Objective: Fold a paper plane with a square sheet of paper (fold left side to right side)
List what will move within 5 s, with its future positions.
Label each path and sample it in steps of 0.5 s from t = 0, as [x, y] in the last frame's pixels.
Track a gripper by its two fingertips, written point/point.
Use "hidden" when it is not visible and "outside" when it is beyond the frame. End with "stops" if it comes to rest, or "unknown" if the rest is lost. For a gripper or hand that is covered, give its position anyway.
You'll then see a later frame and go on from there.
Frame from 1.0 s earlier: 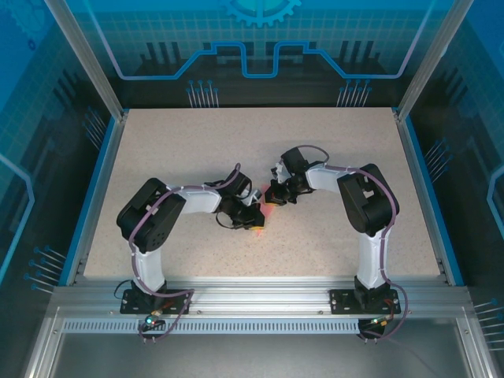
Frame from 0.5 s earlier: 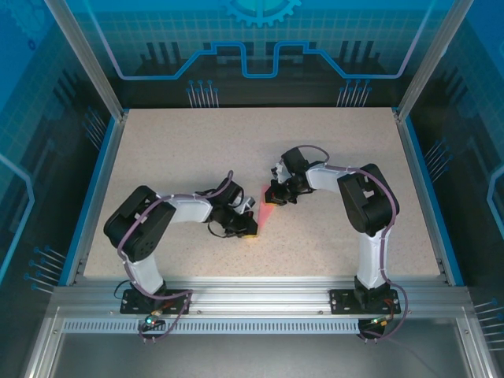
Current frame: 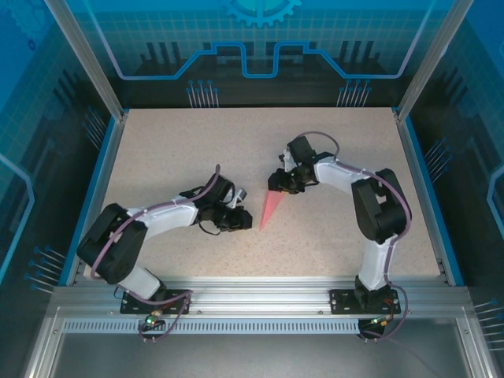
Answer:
pink paper plane: [273, 199] [273, 199] [273, 199] [255, 190] [270, 211] [273, 210] [275, 210] [276, 207] [278, 192] [286, 160] [287, 167]
robot's left gripper: [248, 227]/[252, 226] [231, 205]/[243, 203] [229, 202]/[242, 200] [226, 195]/[241, 192] [219, 190]/[237, 187] [217, 191]/[237, 187] [214, 189]/[236, 185] [212, 187]/[235, 183] [209, 185]/[233, 180] stops
robot's right gripper: [270, 189]/[278, 190] [266, 192]/[285, 194] [278, 199]/[282, 199] [266, 188]/[266, 188] [281, 209]/[281, 209] [287, 205]/[294, 206] [274, 210]/[285, 211] [273, 217]/[280, 217] [275, 197]/[275, 197] [286, 166]/[286, 166] [286, 174]/[288, 174]

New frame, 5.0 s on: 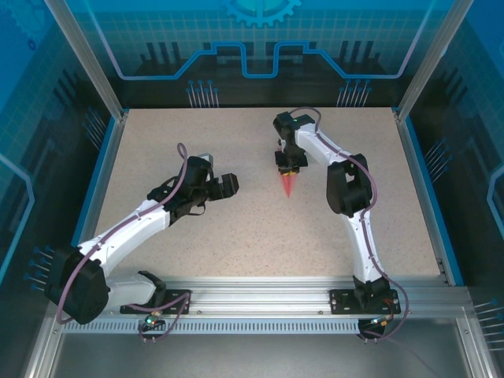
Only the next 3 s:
robot's left gripper: [208, 187]/[233, 182] [207, 187]/[232, 183] [200, 178]/[226, 172] [178, 164]/[207, 161] [165, 182]/[193, 181] [166, 180]/[192, 181] [166, 175]/[191, 176]
robot's right gripper: [286, 175]/[288, 174] [286, 170]/[296, 169] [300, 169]/[324, 166] [341, 186]/[370, 189] [335, 184]/[362, 183] [325, 180]/[351, 176] [325, 177]/[351, 173]

